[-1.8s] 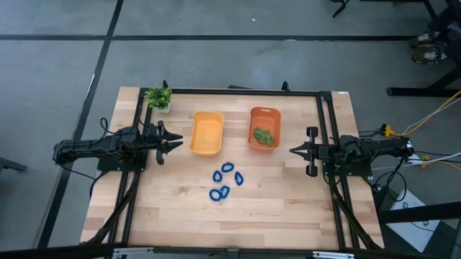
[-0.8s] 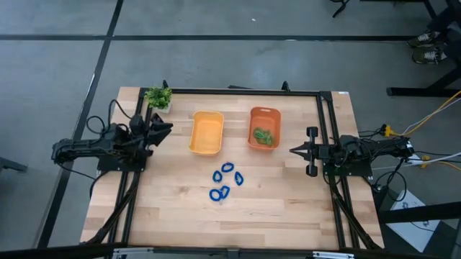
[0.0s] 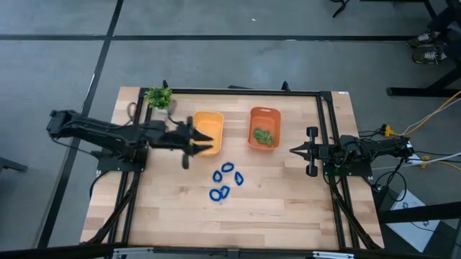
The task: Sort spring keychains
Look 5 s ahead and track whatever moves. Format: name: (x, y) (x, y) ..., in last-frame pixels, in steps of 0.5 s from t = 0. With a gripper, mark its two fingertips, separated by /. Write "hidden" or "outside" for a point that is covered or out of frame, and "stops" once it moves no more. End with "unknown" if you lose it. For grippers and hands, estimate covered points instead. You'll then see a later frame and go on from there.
yellow plastic basket: (207, 132) (207, 132) (207, 132) (207, 132) (207, 133) (206, 135) (206, 136) (206, 136) (206, 135) (208, 127) (210, 120)
robot's left gripper: (214, 140)/(214, 146) (237, 168)/(235, 175) (245, 187)/(243, 193) (238, 177)/(238, 182) (231, 171)/(232, 176) (228, 168)/(229, 173) (241, 166)/(242, 172) (221, 180)/(221, 186) (203, 167)/(203, 171) (206, 147)/(206, 149) (220, 140)/(221, 141)

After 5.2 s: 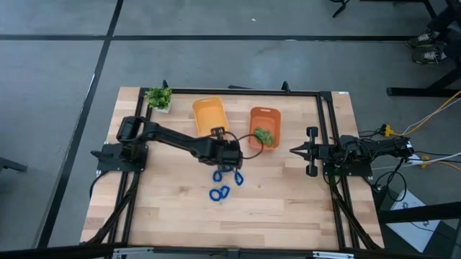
blue spring keychain: (228, 167) hidden hidden hidden hidden hidden hidden hidden hidden hidden (230, 142)
robot's left gripper: (228, 146)/(228, 146) (237, 179)/(237, 180) (233, 182)/(233, 184) (236, 177)/(236, 180) (228, 167)/(229, 172) (228, 165)/(230, 172) (231, 168)/(233, 174) (230, 168)/(231, 174) (230, 172)/(230, 173) (233, 165)/(233, 165) (233, 144)/(234, 145)

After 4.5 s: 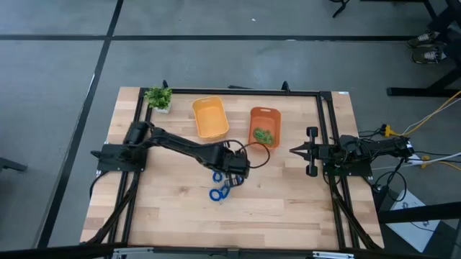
blue spring keychain: hidden (230, 142) (229, 130) hidden hidden hidden hidden hidden hidden hidden hidden
robot's left gripper: (234, 163)/(234, 164) (233, 143)/(233, 144) (231, 131)/(232, 131) (228, 116)/(229, 116) (219, 105)/(219, 105) (214, 100)/(215, 100) (215, 107)/(216, 107) (215, 113)/(215, 113) (211, 113)/(212, 114) (205, 113)/(209, 117) (210, 122)/(212, 125)

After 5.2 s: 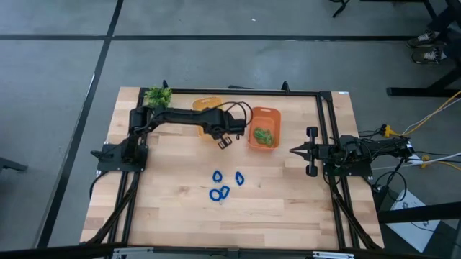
yellow plastic basket: (210, 119) (212, 124) (213, 128) stops
robot's left gripper: (214, 127)/(216, 130) (218, 141)/(220, 144) (230, 156)/(231, 159) (227, 180)/(228, 183) (223, 189)/(224, 192) (222, 181)/(222, 186) (221, 178)/(221, 187) (219, 175)/(219, 183) (219, 175)/(219, 183) (218, 175)/(218, 183) (217, 180)/(217, 182)

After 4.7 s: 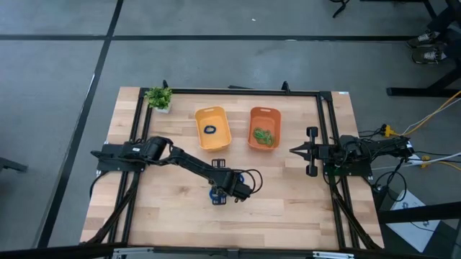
blue spring keychain: hidden hidden hidden hidden hidden hidden (220, 140) (212, 130) (210, 126) (209, 121) (212, 124)
robot's left gripper: (217, 176)/(217, 183) (217, 181)/(217, 182) (221, 175)/(221, 176) (238, 174)/(238, 175) (240, 161)/(241, 162) (231, 151)/(231, 152) (225, 143)/(226, 144) (217, 133)/(217, 134) (214, 125)/(215, 126) (214, 121)/(215, 122) (217, 126)/(218, 126)

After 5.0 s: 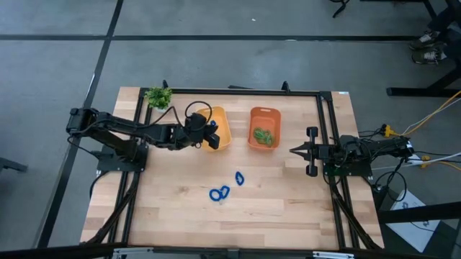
blue spring keychain: (212, 124) (210, 119) (221, 130) (219, 132) (217, 134) stops
robot's left gripper: (217, 126)/(218, 126) (213, 119)/(217, 121) (212, 118)/(218, 121) (217, 126)/(221, 129) (226, 138)/(229, 143) (237, 157)/(239, 164) (245, 173)/(247, 180) (229, 190)/(232, 196) (215, 199)/(219, 205) (213, 193)/(216, 199) (212, 187)/(215, 193)

